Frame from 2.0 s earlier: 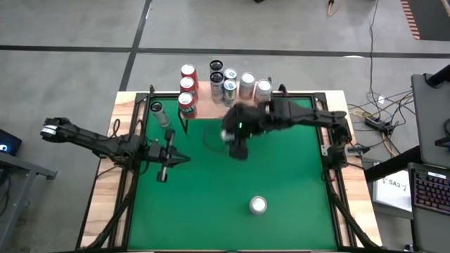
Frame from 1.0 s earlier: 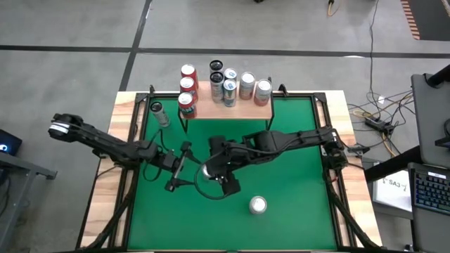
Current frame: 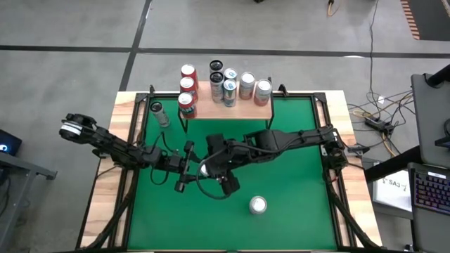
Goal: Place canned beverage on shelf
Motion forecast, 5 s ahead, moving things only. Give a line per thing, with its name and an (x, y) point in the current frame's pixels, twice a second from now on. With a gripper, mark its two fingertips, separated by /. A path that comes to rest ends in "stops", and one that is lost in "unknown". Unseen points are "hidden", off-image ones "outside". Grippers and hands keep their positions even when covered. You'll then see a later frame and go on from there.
green slim can: (207, 172) (205, 159) (195, 148) (185, 143) (187, 142) (188, 141) (189, 139) (197, 128) (210, 117) (219, 112) (229, 106)
robot's left gripper: (209, 164)/(207, 175) (206, 155)/(206, 166) (198, 146)/(198, 157) (187, 140)/(190, 151) (188, 140)/(191, 151) (188, 138)/(192, 149) stops
robot's right gripper: (207, 176)/(203, 161) (207, 165)/(205, 149) (209, 154)/(211, 137) (191, 156)/(196, 139) (184, 147)/(192, 132) (183, 144)/(190, 130) (184, 142)/(190, 131) (195, 130)/(201, 120) (208, 118)/(214, 109) (220, 110)/(225, 102) (225, 107)/(231, 99)

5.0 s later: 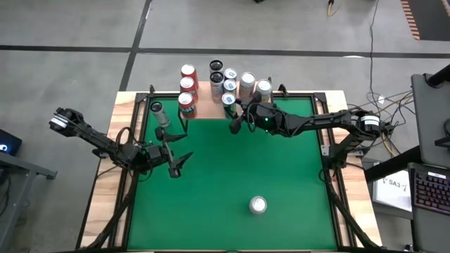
robot's right gripper: (225, 107)/(231, 99) (225, 106)/(232, 99) (224, 107)/(231, 101) (223, 110)/(232, 101) (229, 106)/(238, 97) (228, 123)/(234, 114) (222, 120)/(223, 118) (220, 115)/(220, 115) (223, 114)/(223, 114) (226, 112)/(226, 112) (220, 116)/(220, 116)

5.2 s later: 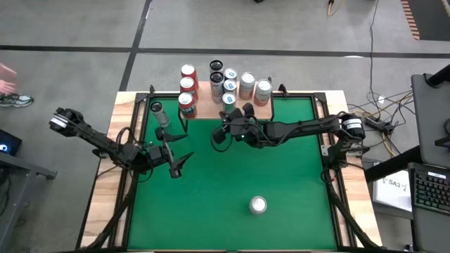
robot's left gripper: (187, 136)/(193, 152) (188, 136)/(193, 152) (188, 136)/(193, 152) (194, 141)/(198, 155) (209, 150)/(212, 157) (215, 147)/(215, 147) (212, 129)/(212, 129) (220, 116)/(220, 116) (222, 113)/(222, 113) (224, 111)/(224, 111) (225, 111)/(225, 111)
robot's right gripper: (220, 113)/(220, 113) (223, 110)/(223, 110) (225, 112)/(225, 112) (227, 126)/(227, 126) (232, 135)/(232, 135) (239, 133)/(239, 133) stops

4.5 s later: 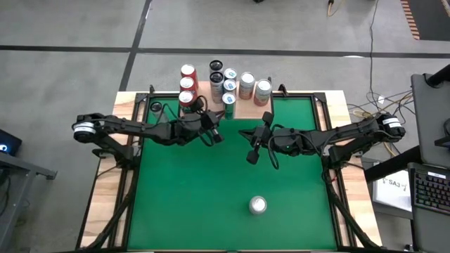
robot's left gripper: (224, 111)/(224, 111) (225, 111)/(225, 111) (225, 108)/(225, 108) (226, 109)/(226, 109) (213, 121)/(213, 121) (182, 111)/(182, 111) (184, 125)/(184, 125) (189, 128)/(189, 128) (195, 143)/(195, 143) (196, 152)/(196, 152) (197, 152)/(197, 152)
robot's right gripper: (238, 131)/(238, 131) (238, 131)/(238, 131) (238, 132)/(238, 132) (238, 132)/(238, 132) (237, 129)/(237, 129) (232, 131)/(232, 130) (241, 154)/(241, 154) (260, 187)/(260, 187) (278, 203)/(278, 203) (263, 215)/(271, 207) (256, 210)/(267, 201)

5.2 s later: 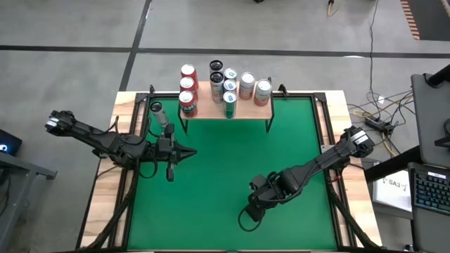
silver and red can: hidden (247, 190) (246, 187) (245, 186) (244, 184) (242, 181) (242, 179) (242, 179) (242, 178) (245, 167) (252, 142)
robot's left gripper: (197, 152)/(197, 152) (198, 151)/(198, 151) (209, 170)/(209, 170) (219, 180)/(219, 180) (223, 181)/(223, 181) (230, 178)/(230, 178) (234, 180)/(234, 180) (234, 181)/(234, 181) (234, 182)/(234, 182) (231, 180)/(231, 180) (222, 172)/(222, 172)
robot's right gripper: (255, 210)/(265, 201) (247, 203)/(257, 194) (246, 198)/(253, 184) (254, 201)/(260, 187) (245, 192)/(250, 179) (242, 188)/(247, 175) (240, 186)/(245, 173) (239, 186)/(244, 173) (237, 184)/(242, 171) (241, 180)/(245, 167) (248, 150)/(251, 136)

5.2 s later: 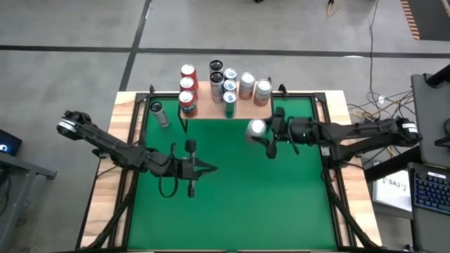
silver and red can: (255, 131) (261, 115) (263, 108) stops
robot's left gripper: (218, 168)/(218, 168) (212, 157)/(212, 157) (213, 153)/(213, 153) (213, 152)/(213, 152) (213, 152)/(213, 152) (213, 152)/(213, 152) (213, 152)/(213, 152) (213, 152)/(213, 152) (214, 154)/(214, 154) (212, 155)/(212, 155) (207, 149)/(207, 149)
robot's right gripper: (251, 136)/(254, 123) (256, 117)/(262, 106) (258, 110)/(265, 100) (257, 108)/(266, 99) (257, 108)/(266, 99) (258, 108)/(266, 99) (258, 107)/(267, 99) (257, 108)/(270, 97) (261, 109)/(269, 98) (262, 99)/(266, 95) (260, 94)/(260, 94)

